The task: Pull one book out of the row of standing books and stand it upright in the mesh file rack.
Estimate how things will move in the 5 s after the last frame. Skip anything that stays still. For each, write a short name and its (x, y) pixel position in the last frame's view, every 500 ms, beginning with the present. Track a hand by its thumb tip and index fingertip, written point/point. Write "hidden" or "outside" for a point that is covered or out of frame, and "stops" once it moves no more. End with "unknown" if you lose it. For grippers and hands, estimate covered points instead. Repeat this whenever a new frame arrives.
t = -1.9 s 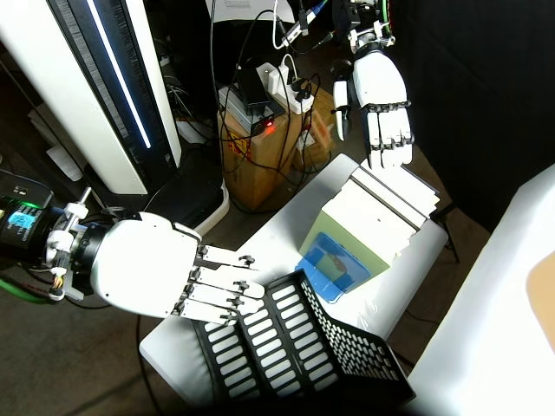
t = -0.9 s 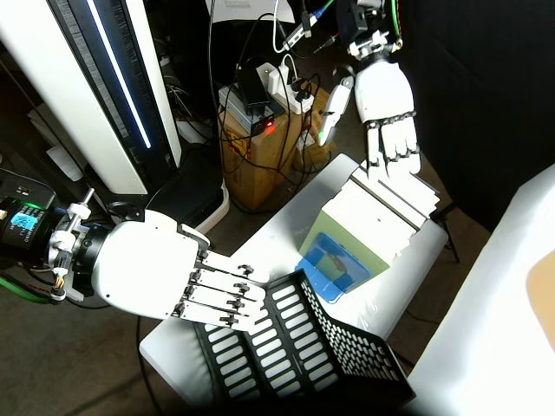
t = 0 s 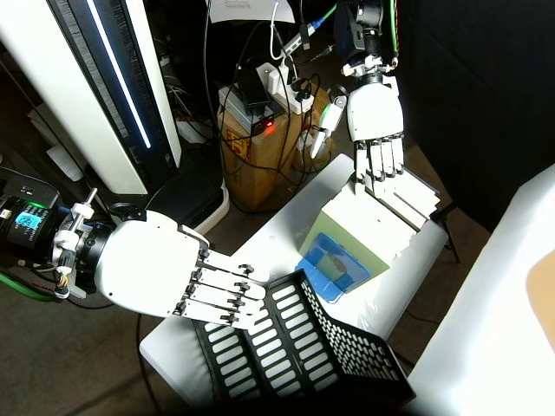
tan book: (365, 224) (361, 221) (349, 212) (336, 204) (328, 198) (328, 198) (328, 198) (328, 198) (328, 198) (329, 198) (334, 194)
left robot hand: (216, 252)/(269, 276) (213, 254)/(265, 279) (212, 254)/(264, 280) (211, 255)/(263, 281) (212, 252)/(261, 279) (222, 231)/(267, 251) (252, 201)/(292, 200) (293, 178)/(324, 161) (308, 168)/(340, 157) (310, 165)/(349, 157) (301, 173)/(355, 153)
right robot hand: (313, 157)/(360, 194) (301, 153)/(352, 191) (286, 138)/(331, 178) (270, 125)/(309, 166) (268, 116)/(303, 157) (292, 106)/(336, 141) (330, 92)/(385, 115) (369, 87)/(433, 95) (373, 91)/(435, 101) (376, 93)/(434, 105) (380, 88)/(436, 99)

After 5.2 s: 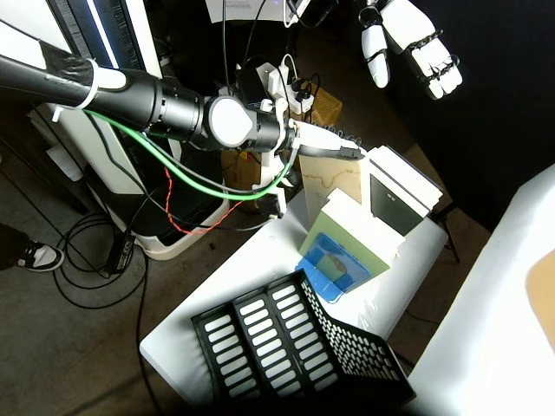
tan book: (336, 192) (327, 196) (324, 198) (323, 198) (324, 202) (325, 206) (326, 207) (329, 207) (329, 207) (328, 204) (327, 198)
left robot hand: (297, 176)/(358, 151) (288, 185)/(341, 155) (285, 187)/(335, 157) (286, 184)/(330, 160) (289, 185)/(324, 164) (290, 189)/(322, 168) (290, 190)/(323, 168) (293, 191)/(327, 170) (294, 192)/(329, 172) (292, 189)/(326, 168) (289, 185)/(324, 163)

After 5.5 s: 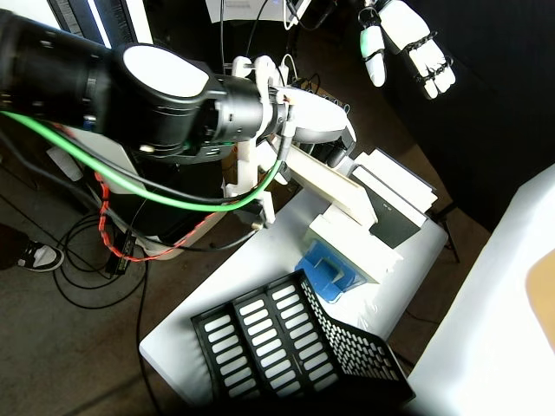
tan book: (326, 192) (330, 191) (328, 192) (318, 206) (303, 228) (272, 264) (240, 300) (258, 324) (289, 344) (302, 353) (306, 356)
left robot hand: (287, 181)/(321, 158) (290, 179)/(325, 156) (287, 178)/(328, 152) (282, 186)/(328, 154) (267, 204)/(323, 170) (252, 247)/(302, 233) (236, 290)/(280, 295) (260, 315)/(303, 319) (293, 336)/(337, 333) (306, 344)/(352, 351) (308, 347)/(349, 359)
right robot hand: (378, 86)/(432, 98) (378, 88)/(433, 101) (379, 90)/(435, 103) (380, 93)/(436, 107) (378, 96)/(433, 111) (376, 98)/(431, 113) (374, 99)/(430, 116) (372, 101)/(427, 118) (370, 104)/(425, 120) (367, 105)/(421, 123) (366, 107)/(421, 124)

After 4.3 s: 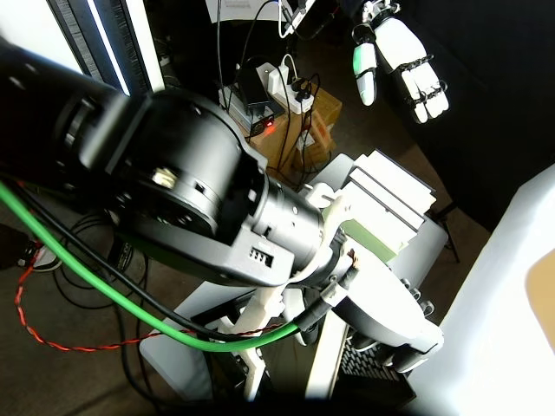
tan book: (301, 351) (303, 357) (311, 354) (304, 349) (327, 350) (334, 358) (322, 358) (305, 349) (306, 351) stops
black mesh file rack: (299, 354) (301, 359) (295, 363) stops
left robot hand: (306, 341)/(355, 344) (307, 348)/(349, 362) (311, 345)/(351, 348) (304, 339)/(344, 336) (327, 344)/(361, 338) (335, 357)/(370, 352) (336, 366)/(390, 368) (338, 351)/(421, 354) (344, 310)/(433, 296) (350, 268)/(444, 239) (312, 250)/(399, 237)
right robot hand: (368, 105)/(421, 122) (366, 106)/(421, 124) (366, 107)/(421, 125) (367, 109)/(421, 126) (365, 111)/(418, 129) (363, 112)/(416, 131) (361, 113)/(415, 133) (361, 112)/(415, 132) (363, 112)/(417, 130) (364, 111)/(419, 128) (355, 112)/(413, 133)

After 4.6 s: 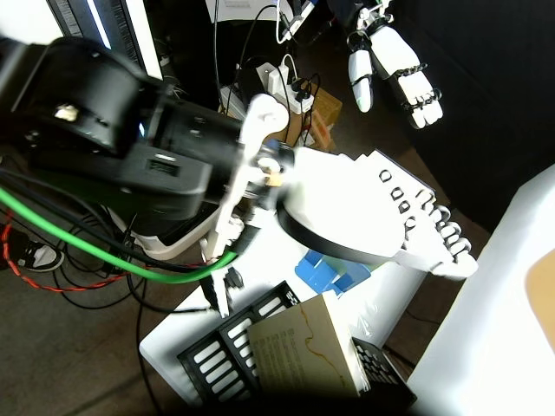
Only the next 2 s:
left robot hand: (351, 260)/(447, 227) (302, 247)/(387, 240) (253, 235)/(328, 252) (226, 221)/(296, 255) (231, 208)/(304, 246)
right robot hand: (364, 111)/(419, 127) (353, 113)/(411, 134) (342, 114)/(404, 141) (335, 115)/(398, 145) (334, 114)/(396, 143)

